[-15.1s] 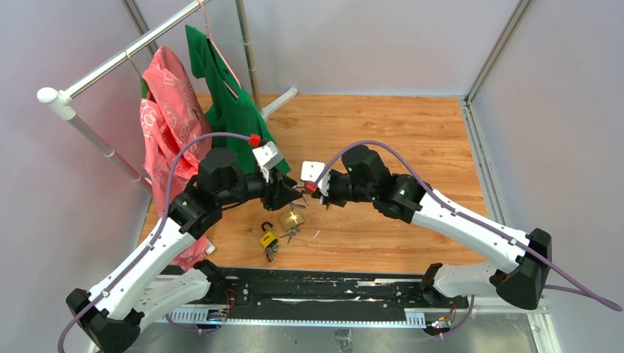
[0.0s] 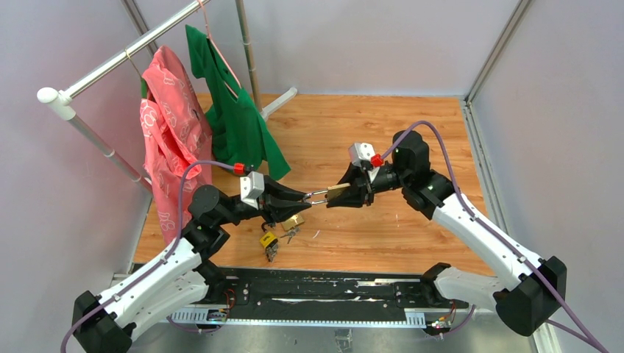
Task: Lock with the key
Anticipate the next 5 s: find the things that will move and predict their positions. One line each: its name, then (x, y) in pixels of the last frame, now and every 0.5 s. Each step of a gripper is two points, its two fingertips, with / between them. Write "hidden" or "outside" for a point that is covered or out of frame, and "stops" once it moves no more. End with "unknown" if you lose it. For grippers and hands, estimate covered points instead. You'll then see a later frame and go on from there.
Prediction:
brass padlock with long shackle: (329, 194) (326, 190) (324, 187) (322, 183) (320, 180) (318, 176) (316, 172) (314, 169) (312, 165) (310, 162) (308, 158)
robot's left gripper: (310, 195)/(311, 202) (312, 197)/(312, 200) (313, 199)/(314, 201) (315, 205)/(315, 207) (315, 202)/(315, 205) (312, 196)/(313, 199) (317, 189)/(318, 192) (320, 174)/(321, 176) (318, 165)/(320, 168) (314, 162)/(316, 166) (317, 182)/(319, 186)
robot's right gripper: (326, 203)/(325, 198) (326, 202)/(324, 197) (326, 202)/(324, 196) (325, 203)/(324, 197) (323, 202)/(322, 196) (314, 198)/(313, 192) (308, 196)/(308, 190) (312, 184)/(313, 178) (311, 176)/(313, 169) (309, 178)/(311, 171) (326, 196)/(327, 190)

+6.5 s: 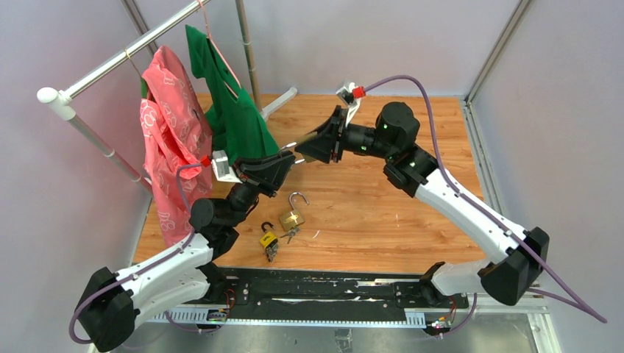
brass padlock with long shackle: (301, 147) (303, 150) (305, 152) (307, 155) (309, 157) (311, 160) (313, 163) (317, 168) (323, 176) stops
robot's left gripper: (294, 154)/(296, 156) (299, 158)/(301, 160) (299, 156)/(299, 157) (299, 158)/(299, 159) (304, 167)/(304, 169) (307, 173)/(307, 175) (305, 170)/(305, 172) (300, 167)/(307, 185) (308, 177)/(312, 191) (310, 182)/(311, 183) (310, 180)/(310, 181)
robot's right gripper: (295, 146)/(297, 140) (295, 145)/(297, 140) (293, 142)/(295, 138) (291, 146)/(296, 128) (323, 160)/(320, 136) (312, 177)/(306, 155) (310, 174)/(309, 170) (317, 173)/(317, 169) (324, 189)/(324, 185) (322, 187)/(322, 177) (319, 188)/(319, 165)

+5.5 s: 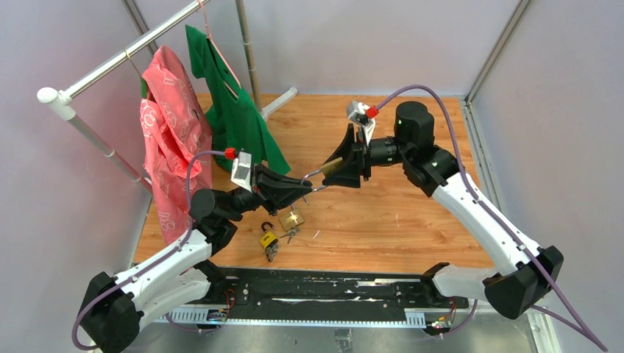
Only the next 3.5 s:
brass padlock with long shackle: (324, 172) (323, 166) (322, 161) (320, 159) (318, 157) (316, 154) (313, 152) (311, 151)
robot's left gripper: (311, 184)/(311, 185) (309, 179)/(310, 180) (310, 178)/(310, 179) (310, 177)/(310, 178) (303, 170)/(303, 172) (300, 165)/(300, 166) (295, 164)/(296, 165) (294, 161)/(294, 163)
robot's right gripper: (323, 180)/(322, 167) (319, 177)/(318, 173) (316, 171)/(315, 168) (315, 169)/(314, 164) (308, 166)/(307, 161) (305, 163)/(304, 158) (299, 160)/(297, 155) (295, 157)/(294, 151)

